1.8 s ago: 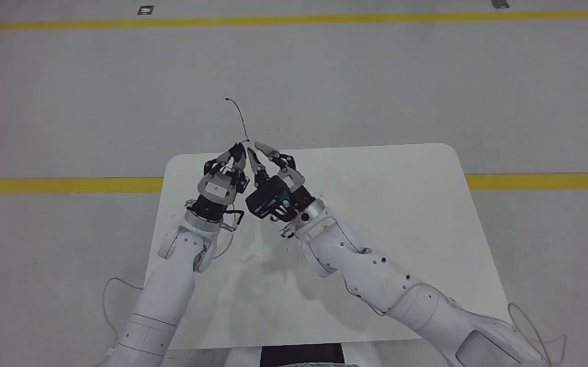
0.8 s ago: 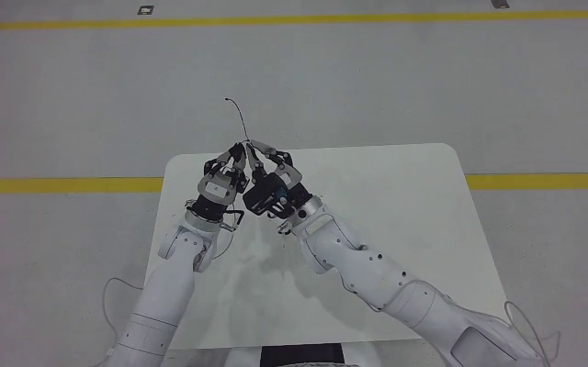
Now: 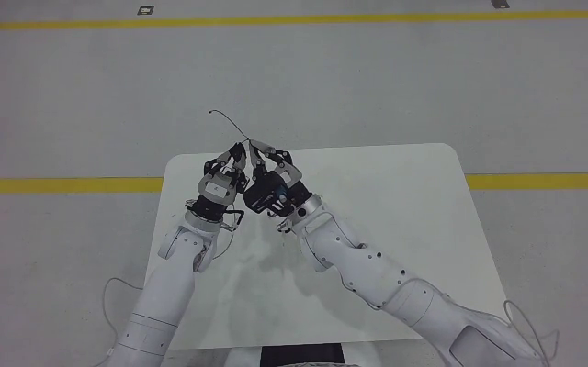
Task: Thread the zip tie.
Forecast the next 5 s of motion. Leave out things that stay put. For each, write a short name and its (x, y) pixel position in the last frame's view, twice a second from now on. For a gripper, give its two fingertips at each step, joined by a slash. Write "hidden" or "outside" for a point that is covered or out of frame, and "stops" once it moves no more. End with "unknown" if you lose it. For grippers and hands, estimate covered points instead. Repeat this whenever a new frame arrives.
black zip tie: (231, 122) (238, 129) (244, 136) (250, 143) (255, 149) (258, 154) (253, 156) stops
robot's right gripper: (250, 140)/(250, 139) (253, 142)/(253, 142) (256, 147)/(256, 147) (260, 152)/(260, 152) (267, 158)/(267, 158) (270, 162)/(270, 161) (270, 163)/(270, 163) (264, 166)/(300, 137) (265, 174)/(290, 153) (251, 179)/(283, 150) (251, 173)/(282, 146)

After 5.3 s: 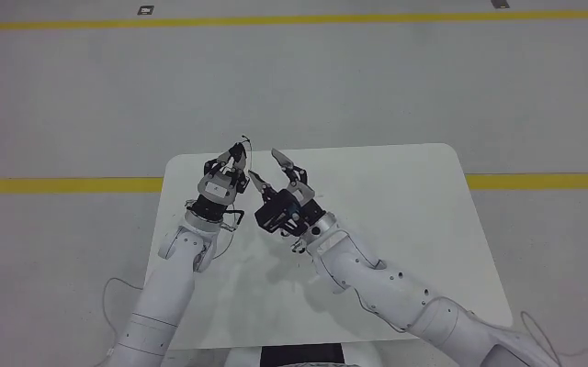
black zip tie: (252, 156) (252, 156) (253, 155) (256, 153) (257, 152) (259, 152) (260, 151) (260, 150) (261, 150) (264, 152) (268, 154)
robot's right gripper: (248, 173)/(277, 148) (244, 180)/(270, 154) (250, 170)/(268, 153) (253, 160)/(262, 151) (254, 156)/(266, 146) (261, 151)/(265, 147) (256, 152)/(265, 143) (258, 148)/(264, 143) (259, 147)/(259, 146) (265, 149)/(265, 148) (267, 153)/(268, 153)

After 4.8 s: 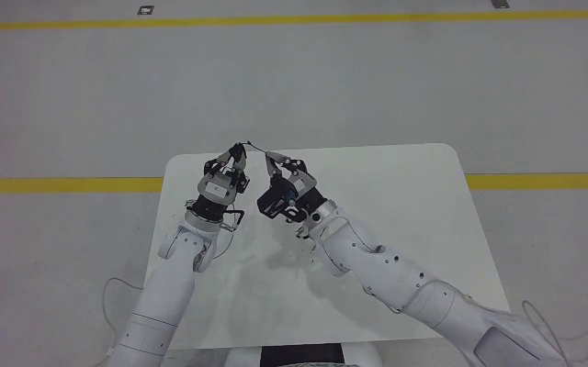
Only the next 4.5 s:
black zip tie: (266, 153) (269, 154) (254, 155) (250, 152) (242, 152) (239, 157) (239, 165) (235, 172) stops
black zip tie: (236, 147) (237, 147) (238, 146) (236, 145) (229, 145) (227, 149) (228, 155) (225, 161) stops
robot's left gripper: (242, 144)/(242, 143) (242, 144)/(242, 143) (242, 144)/(242, 143) (242, 143)/(242, 143) (236, 146)/(236, 145) (230, 145)/(229, 144) (229, 156)/(228, 155) stops
robot's right gripper: (266, 152)/(267, 151) (270, 153)/(270, 153) (276, 161)/(304, 138) (274, 172)/(324, 133) (303, 154)/(361, 123) (313, 150)/(369, 122) (361, 122)/(407, 118) stops

